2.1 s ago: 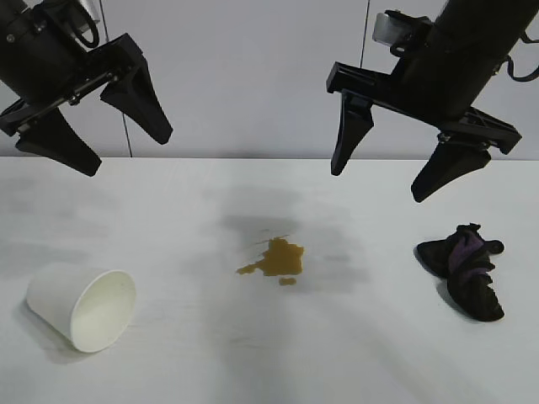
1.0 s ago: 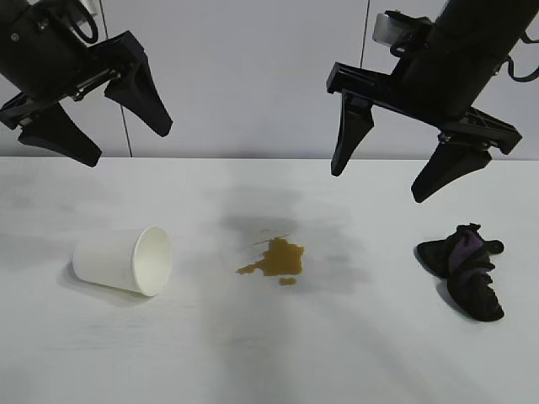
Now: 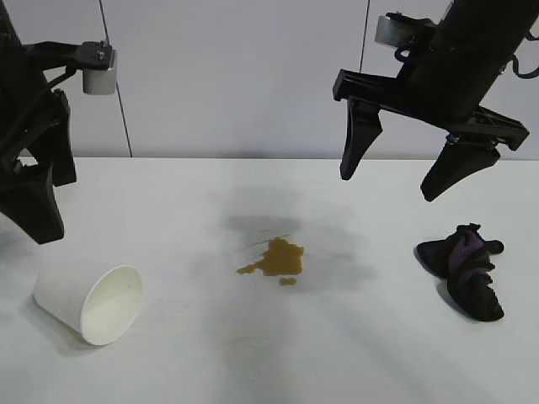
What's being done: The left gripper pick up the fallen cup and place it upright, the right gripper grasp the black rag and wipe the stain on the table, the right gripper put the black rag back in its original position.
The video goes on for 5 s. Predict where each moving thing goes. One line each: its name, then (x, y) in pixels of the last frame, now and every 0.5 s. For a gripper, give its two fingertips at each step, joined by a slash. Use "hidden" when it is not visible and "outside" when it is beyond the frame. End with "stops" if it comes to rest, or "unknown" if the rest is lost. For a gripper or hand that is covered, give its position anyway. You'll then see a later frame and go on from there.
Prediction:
white paper cup: (88, 301) (100, 290) (117, 271) (118, 265) (124, 259) (135, 216) (127, 155) (133, 192) (158, 231) (145, 250) (122, 262)
robot's left gripper: (73, 244)/(48, 285) (102, 254)/(71, 303) (130, 244)/(104, 294) (134, 265)/(118, 311) (151, 260)/(149, 287) (160, 177)/(163, 188) (131, 157)/(135, 168) (168, 212)/(170, 226) (170, 238)/(173, 253) (166, 199)/(175, 214) (129, 132)/(171, 111)
robot's right gripper: (359, 185)/(410, 197) (360, 185)/(410, 197) (360, 185)/(410, 197) (360, 186)/(410, 198) (360, 186)/(410, 198) (358, 185)/(408, 198) (355, 181)/(404, 194) (352, 177)/(401, 190) (351, 174)/(399, 187) (350, 173)/(398, 186) (347, 166)/(394, 179)

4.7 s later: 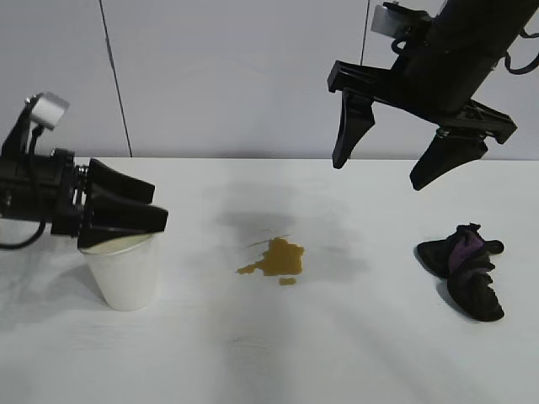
black rag: (464, 270) (464, 270) (464, 270) (465, 271) (456, 267) (389, 233) (340, 245) (305, 254) (307, 258) (230, 265) (311, 262)
robot's left gripper: (137, 164)/(163, 157) (113, 142)/(163, 127) (119, 143)/(169, 125) (119, 143)/(170, 125) (119, 143)/(170, 125) (119, 144)/(170, 125) (119, 146)/(169, 127) stops
robot's right gripper: (350, 171)/(397, 184) (364, 172)/(412, 181) (447, 208)/(500, 212) (453, 271)/(498, 271) (448, 267)/(457, 268) (296, 215)/(303, 216) (275, 270)/(283, 270) (355, 251)/(362, 251) (246, 279)/(253, 279) (263, 251)/(270, 251) (357, 256)/(364, 255)

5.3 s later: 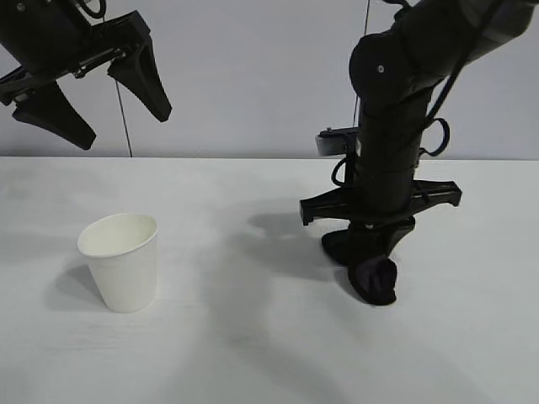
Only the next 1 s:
robot's right gripper: (351, 233)/(390, 231) (391, 137)/(443, 149) (390, 147)/(442, 162)

